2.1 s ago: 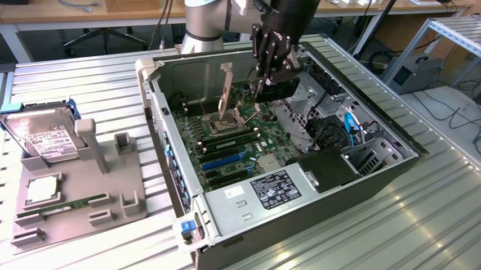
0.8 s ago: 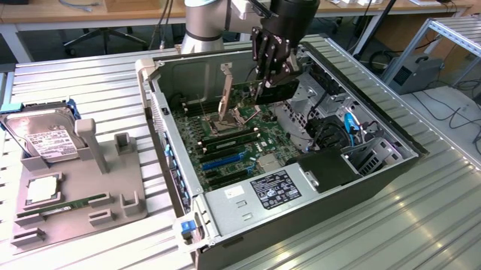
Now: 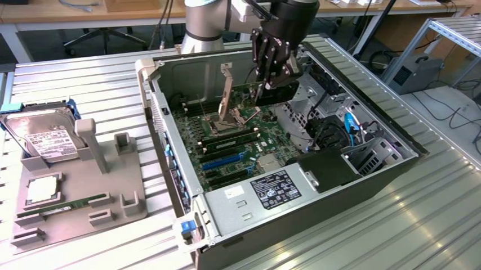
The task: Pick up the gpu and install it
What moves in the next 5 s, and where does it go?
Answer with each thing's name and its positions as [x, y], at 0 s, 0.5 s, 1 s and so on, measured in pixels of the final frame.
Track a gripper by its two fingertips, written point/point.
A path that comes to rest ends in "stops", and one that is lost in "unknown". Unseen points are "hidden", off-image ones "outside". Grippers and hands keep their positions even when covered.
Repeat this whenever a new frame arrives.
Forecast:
graphics card with metal bracket: [258, 94] [258, 95] [258, 97] [258, 98] [258, 99] [259, 100] [259, 101] [259, 102] [259, 103] [260, 109] [260, 113]
gripper: [259, 88]/[264, 94] [260, 88]/[264, 95] [260, 89]/[264, 95] [260, 91]/[264, 97] [260, 92]/[264, 98] [260, 92]/[264, 98] [260, 93]/[264, 99] [260, 95]/[265, 101] [261, 96]/[265, 103] [262, 106]/[266, 113] [261, 107]/[266, 113]

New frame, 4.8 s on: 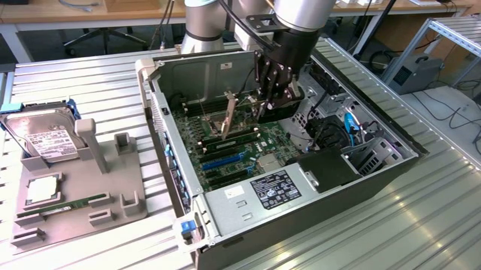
graphics card with metal bracket: [261, 113] [260, 113] [259, 113] [258, 114] [257, 114] [256, 115] [256, 115] [255, 116] [254, 117] stops

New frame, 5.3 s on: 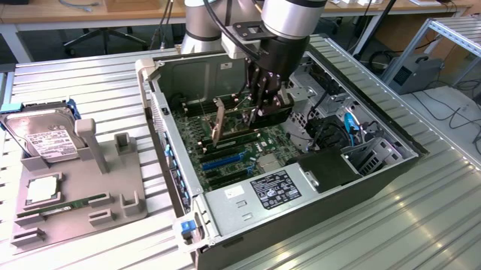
graphics card with metal bracket: [251, 119] [251, 119] [250, 120] [250, 121] [249, 121] [248, 121] [248, 122] [247, 123] [247, 124] [246, 126] [245, 128]

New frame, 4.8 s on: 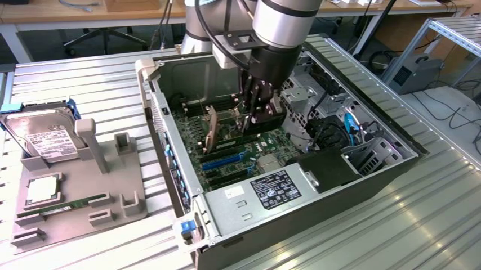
graphics card with metal bracket: [245, 127] [244, 130] [243, 131] [243, 132] [243, 133] [242, 134] [241, 136] stops
gripper: [247, 118]/[251, 125] [246, 121]/[250, 128] [246, 123]/[250, 130] [246, 124]/[250, 131] [245, 125]/[248, 131] [244, 126]/[248, 133] stops

